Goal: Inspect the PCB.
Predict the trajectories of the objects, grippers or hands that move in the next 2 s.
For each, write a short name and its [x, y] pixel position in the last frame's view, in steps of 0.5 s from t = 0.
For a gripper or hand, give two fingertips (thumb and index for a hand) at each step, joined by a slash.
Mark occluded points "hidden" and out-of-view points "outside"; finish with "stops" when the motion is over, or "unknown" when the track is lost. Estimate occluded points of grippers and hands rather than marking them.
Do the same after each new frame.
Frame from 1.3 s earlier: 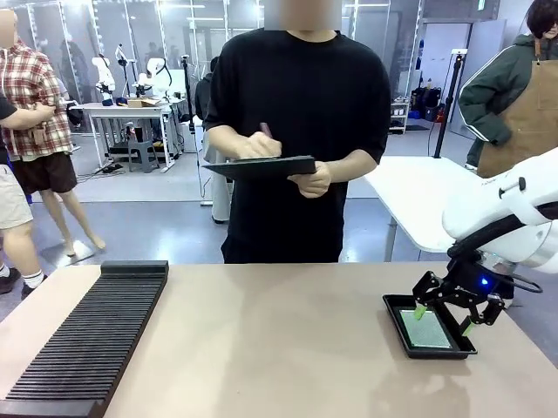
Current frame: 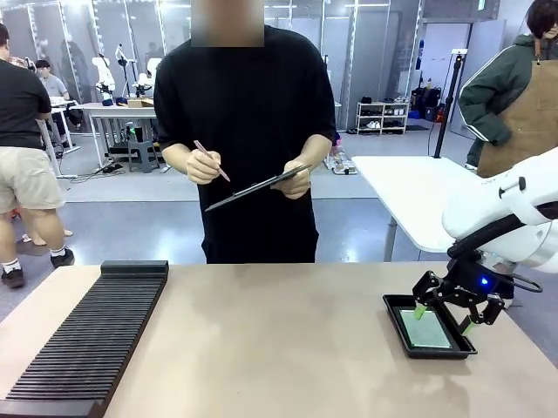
human hand on the left: [219, 160]/[217, 173] [221, 158]/[220, 170] [223, 155]/[223, 166] [249, 170]/[241, 178] [270, 175]/[256, 181]
human hand on the right: [285, 170]/[271, 186] [285, 176]/[274, 190] [284, 182]/[277, 193] [305, 175]/[287, 191] [320, 178]/[303, 193]
robot's right gripper: [459, 332]/[417, 317] [460, 324]/[418, 308] [490, 265]/[455, 229] [554, 265]/[528, 217] outside/[538, 213]

